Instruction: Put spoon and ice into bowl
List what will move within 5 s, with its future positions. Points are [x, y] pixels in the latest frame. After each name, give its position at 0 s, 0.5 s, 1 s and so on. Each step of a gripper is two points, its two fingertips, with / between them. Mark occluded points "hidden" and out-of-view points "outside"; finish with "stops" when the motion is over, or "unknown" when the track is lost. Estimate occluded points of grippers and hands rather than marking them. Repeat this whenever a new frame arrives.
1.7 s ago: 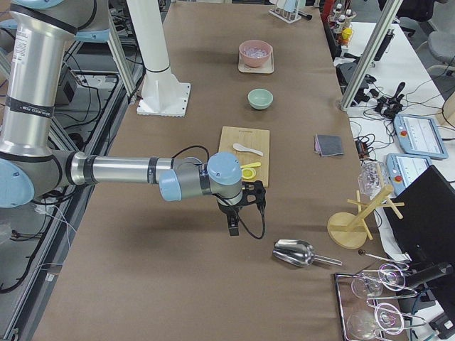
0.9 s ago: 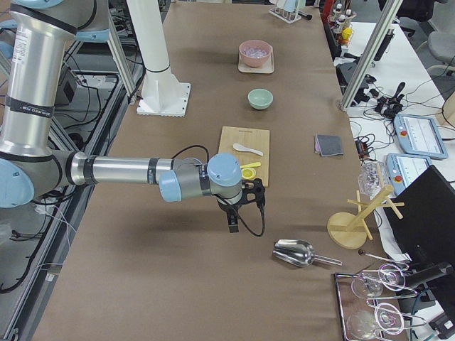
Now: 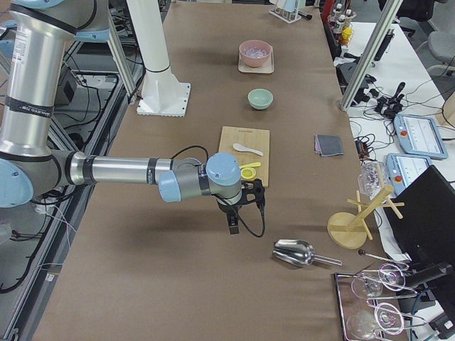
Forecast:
robot's left gripper: outside outside outside outside outside outside [262, 4]/[263, 8] [265, 14]/[267, 19] [265, 18]/[268, 23] stops
robot's right gripper: [232, 204]/[235, 228] [233, 201]/[236, 225] [234, 199]/[238, 223] [231, 189]/[235, 213] [234, 179]/[238, 203] [250, 152]/[249, 173] [253, 138]/[251, 154] [251, 142]/[249, 155] [256, 145]/[254, 157] [255, 149]/[254, 159] [254, 150]/[253, 153]

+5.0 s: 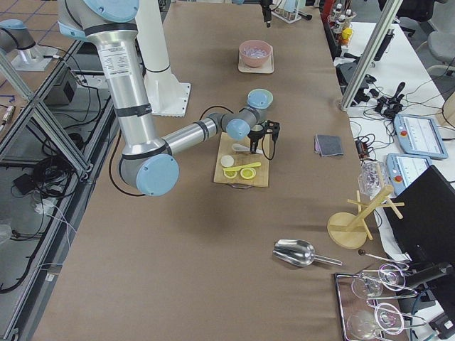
white spoon: [246, 149] [253, 131] [260, 114] [264, 103] [264, 103] [264, 103] hidden hidden hidden hidden hidden
robot's left gripper: [265, 21]/[268, 26] [265, 22]/[268, 27] [264, 27]/[266, 32] [263, 29]/[266, 34] [261, 35]/[263, 41] [259, 40]/[259, 46] [262, 41]/[260, 48] [261, 47]/[257, 54] [263, 47]/[257, 54] stops
robot's right gripper: [254, 150]/[254, 153] [259, 131]/[259, 133] [266, 106]/[265, 108] [272, 99]/[270, 102] [274, 97]/[270, 102] [277, 93]/[270, 105] [275, 102]/[269, 115] [275, 112]/[270, 127] [275, 114]/[270, 129] [271, 118]/[267, 132] [271, 120]/[267, 134]

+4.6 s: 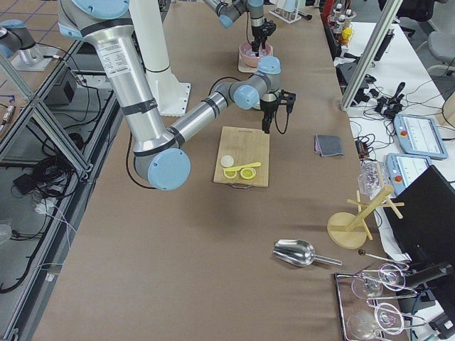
clear ice cube: [258, 55] [258, 55] [258, 55] [258, 54] [260, 52] [261, 68] [261, 84] [260, 89] [259, 94] [259, 99] [259, 99]
robot's left gripper: [263, 48]/[257, 55] [264, 50]/[258, 57] [263, 51]/[259, 57] [261, 53]/[258, 56] [265, 44]/[262, 47] [264, 58]/[263, 62] [262, 80]/[262, 84] [263, 82]/[263, 90] [269, 66]/[268, 75] [270, 29]/[266, 36] outside/[259, 5]
robot's right gripper: [271, 118]/[267, 133] [270, 120]/[267, 135] [270, 118]/[266, 134] [269, 116]/[266, 132] [270, 116]/[266, 132] [269, 128]/[267, 145] [265, 148]/[265, 168] [261, 157]/[261, 178] [262, 158]/[262, 179] [263, 164]/[263, 185] [259, 175]/[261, 198]

